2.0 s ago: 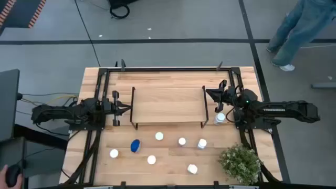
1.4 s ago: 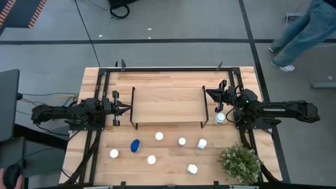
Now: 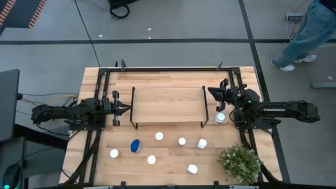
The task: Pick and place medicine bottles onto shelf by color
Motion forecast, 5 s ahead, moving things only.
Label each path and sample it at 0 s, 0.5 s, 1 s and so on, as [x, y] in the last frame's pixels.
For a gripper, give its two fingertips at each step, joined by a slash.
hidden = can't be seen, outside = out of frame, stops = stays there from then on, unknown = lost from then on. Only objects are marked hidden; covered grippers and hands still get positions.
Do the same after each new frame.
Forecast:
robot's left gripper: [132, 106]/[132, 107] [131, 104]/[131, 106] [132, 110]/[129, 119] [143, 113]/[144, 122] [131, 135]/[139, 143] [132, 142]/[140, 149] [129, 142]/[137, 149] [132, 143]/[139, 150] [131, 143]/[139, 150] [135, 144]/[140, 149] [143, 137]/[147, 141]
robot's right gripper: [208, 88]/[208, 87] [208, 88]/[208, 87] [208, 88]/[208, 87] [208, 88]/[208, 87] [207, 91]/[207, 89] [206, 96]/[207, 88] stops

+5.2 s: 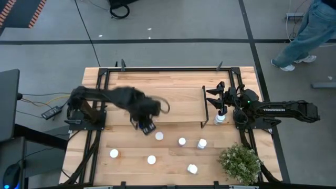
blue-lidded jar: hidden [151, 95] [151, 89] [151, 90] [151, 90] [147, 87] [141, 92] [145, 90] [148, 89] [150, 89] [151, 89]
robot's left gripper: [144, 118]/[148, 124] [147, 89]/[148, 96] [149, 85]/[148, 92] [149, 84]/[149, 92] [149, 86]/[149, 93] [146, 83]/[147, 90] [135, 92]/[134, 100] [138, 89]/[138, 97] [138, 88]/[137, 96] [141, 83]/[141, 92] [142, 86]/[141, 92]

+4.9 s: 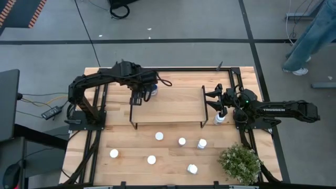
robot's left gripper: [142, 87]/[141, 93] [146, 73]/[147, 81] [164, 65]/[167, 71] [159, 76]/[161, 80] [159, 80]/[160, 83] [155, 83]/[155, 85] [154, 84]/[154, 86] [154, 84]/[155, 86] [154, 85]/[155, 87] [155, 87]/[155, 88] [175, 75]/[176, 79]

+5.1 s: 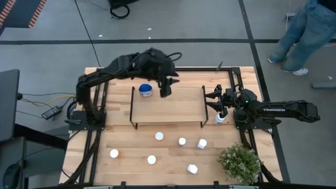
robot's left gripper: [178, 76]/[179, 81] [172, 89]/[173, 94] [167, 103]/[167, 109] [165, 107]/[165, 112] [164, 109]/[164, 114] stops
robot's right gripper: [205, 102]/[204, 95] [203, 101]/[202, 94] [203, 96]/[204, 88] [216, 108]/[219, 99] [222, 115]/[226, 106] [223, 122]/[226, 112] [223, 122]/[225, 111] [220, 122]/[223, 111] stops

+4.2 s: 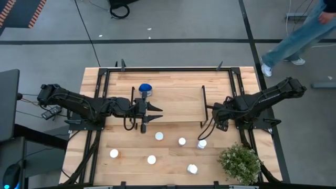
white medicine bottle: [219, 119] hidden hidden hidden hidden hidden hidden hidden hidden hidden [217, 100]
robot's right gripper: [219, 121]/[222, 111] [219, 122]/[222, 112] [219, 123]/[223, 113] [219, 123]/[224, 113] [219, 122]/[224, 113] [218, 121]/[223, 112] [217, 120]/[223, 111] [217, 121]/[223, 112] [218, 120]/[223, 113] [219, 118]/[224, 111] [215, 104]/[219, 97]

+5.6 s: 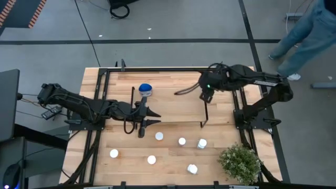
robot's right gripper: [202, 87]/[207, 80] [195, 88]/[200, 82] [193, 89]/[198, 83] [194, 89]/[200, 84] [193, 90]/[198, 84] [192, 90]/[198, 85] [192, 91]/[198, 86] [192, 92]/[199, 86] [191, 90]/[199, 82] [195, 103]/[201, 93] [199, 137]/[202, 124]

